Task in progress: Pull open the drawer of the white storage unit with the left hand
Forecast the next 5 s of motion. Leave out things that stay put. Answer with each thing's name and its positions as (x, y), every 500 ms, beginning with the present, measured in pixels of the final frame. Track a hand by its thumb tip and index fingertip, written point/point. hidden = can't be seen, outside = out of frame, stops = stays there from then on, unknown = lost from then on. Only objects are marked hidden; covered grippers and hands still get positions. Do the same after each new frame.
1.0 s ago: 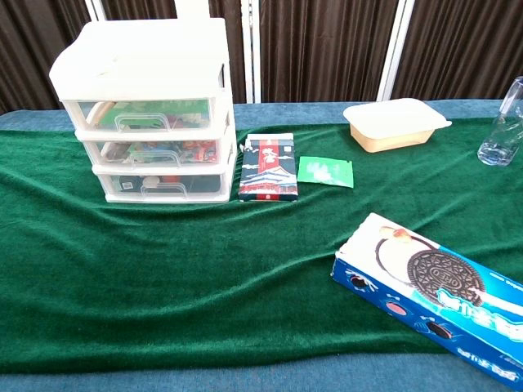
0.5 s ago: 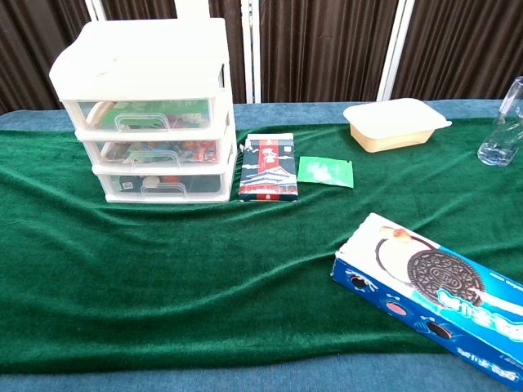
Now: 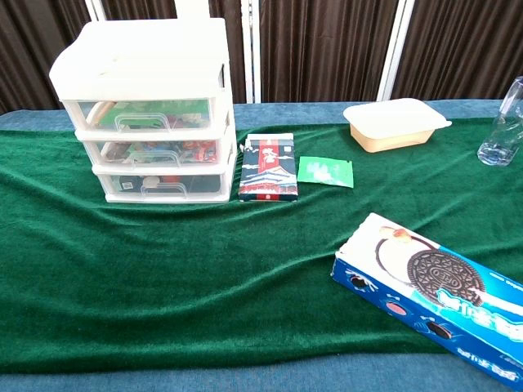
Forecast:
left robot hand: outside (0, 181)/(12, 158) (36, 176)/(85, 157) (80, 171)/(120, 155) (108, 178)/(143, 164) (130, 180)/(161, 165) (143, 180)/(172, 166) (148, 182)/(178, 169) (147, 187)/(179, 173) (134, 194)/(170, 175) (111, 201)/(148, 175)

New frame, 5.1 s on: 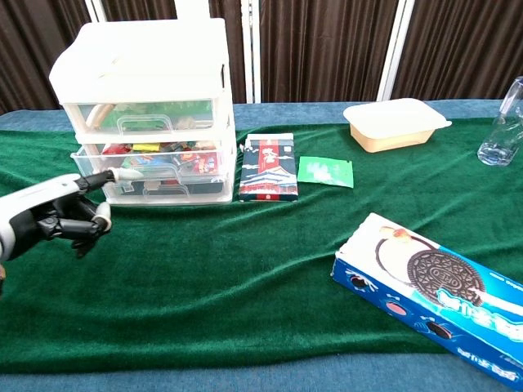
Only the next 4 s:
clear plastic drawer with colorful items: (154, 158) (154, 158) (154, 158) (154, 159) (153, 164) (151, 172) (148, 181) (145, 189) (145, 189)
left robot hand: (105, 203)/(142, 175) (78, 160)/(126, 130) (76, 149)/(117, 131) (85, 157)/(121, 148) (91, 165)/(125, 167) (90, 170)/(126, 181) (89, 177)/(123, 193) (89, 173)/(122, 174) (87, 167)/(127, 142)

